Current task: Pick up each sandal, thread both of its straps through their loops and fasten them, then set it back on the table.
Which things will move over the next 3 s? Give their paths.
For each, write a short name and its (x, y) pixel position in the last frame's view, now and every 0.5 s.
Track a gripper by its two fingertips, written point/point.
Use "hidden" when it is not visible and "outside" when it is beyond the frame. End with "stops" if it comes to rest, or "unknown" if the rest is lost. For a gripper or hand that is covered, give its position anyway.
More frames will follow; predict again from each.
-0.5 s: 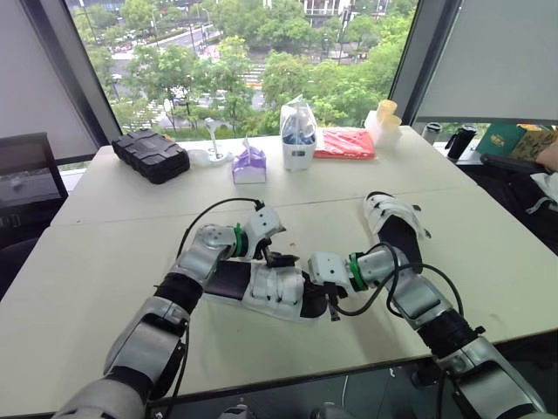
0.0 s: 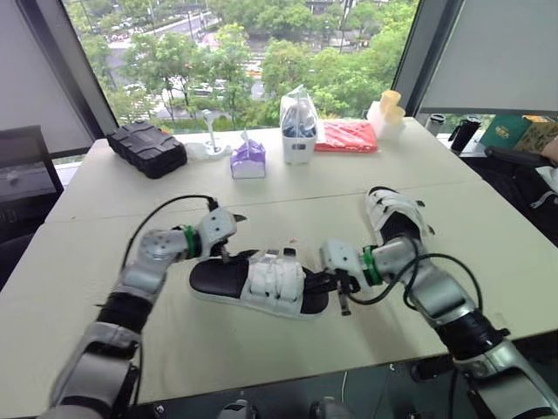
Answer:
white and black sandal: (259, 285) (261, 286) (263, 287) (259, 256) (247, 221) (251, 221) (255, 223)
left gripper: (247, 217)/(259, 251) (264, 233)/(267, 261) (282, 249)/(276, 270) (281, 231)/(280, 236) (265, 194)/(268, 198) (256, 190)/(262, 197) (239, 191)/(257, 209)
right gripper: (293, 283)/(294, 287) (308, 276)/(309, 280) (323, 269)/(323, 273) (326, 268)/(326, 272) (325, 268)/(325, 272) stops

